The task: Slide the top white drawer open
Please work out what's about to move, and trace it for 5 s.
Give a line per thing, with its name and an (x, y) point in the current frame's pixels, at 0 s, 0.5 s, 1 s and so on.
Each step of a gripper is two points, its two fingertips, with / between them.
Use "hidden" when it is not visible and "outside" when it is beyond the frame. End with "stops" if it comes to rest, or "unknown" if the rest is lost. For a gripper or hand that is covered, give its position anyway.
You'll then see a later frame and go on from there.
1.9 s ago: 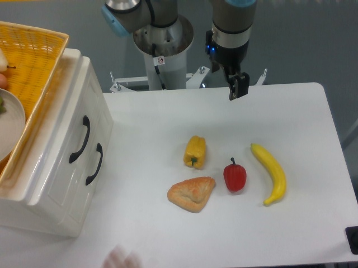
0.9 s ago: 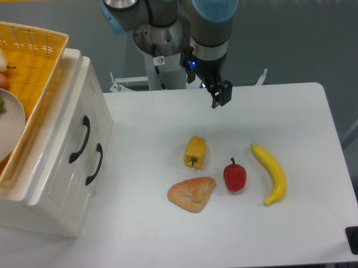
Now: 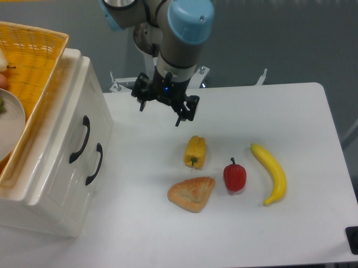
gripper: (178, 122)/(145, 109) (158, 135)/(123, 125) (142, 143)/(108, 136) (132, 145)/(97, 137) (126, 145)/(91, 137) (118, 147)/(84, 138) (117, 148)/(83, 139) (118, 149)/(84, 140) (116, 149)/(82, 140) (116, 150)/(83, 141) (121, 151)/(89, 143)

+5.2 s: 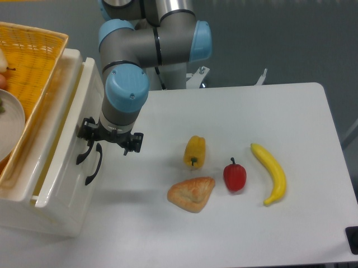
top white drawer with black handle: (43, 140) (50, 140) (58, 140) (65, 141) (76, 141) (88, 141) (95, 142) (102, 142) (103, 142) (100, 143) (100, 143)
gripper: (124, 152)/(91, 143) (130, 153)/(96, 145) (140, 153)/(107, 145) (148, 153)/(116, 145) (163, 154)/(130, 145) (175, 155)/(142, 147) (184, 156)/(152, 147) (192, 156)/(159, 148) (194, 156)/(162, 146) (186, 155)/(154, 146) (186, 154)/(154, 145)

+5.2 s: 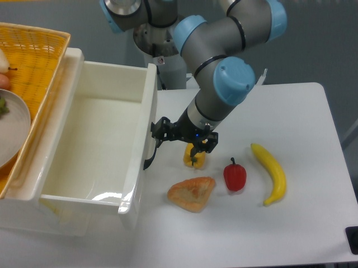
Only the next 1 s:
gripper: (188, 154)/(157, 145) (211, 151)/(179, 139) (223, 154)/(193, 136)

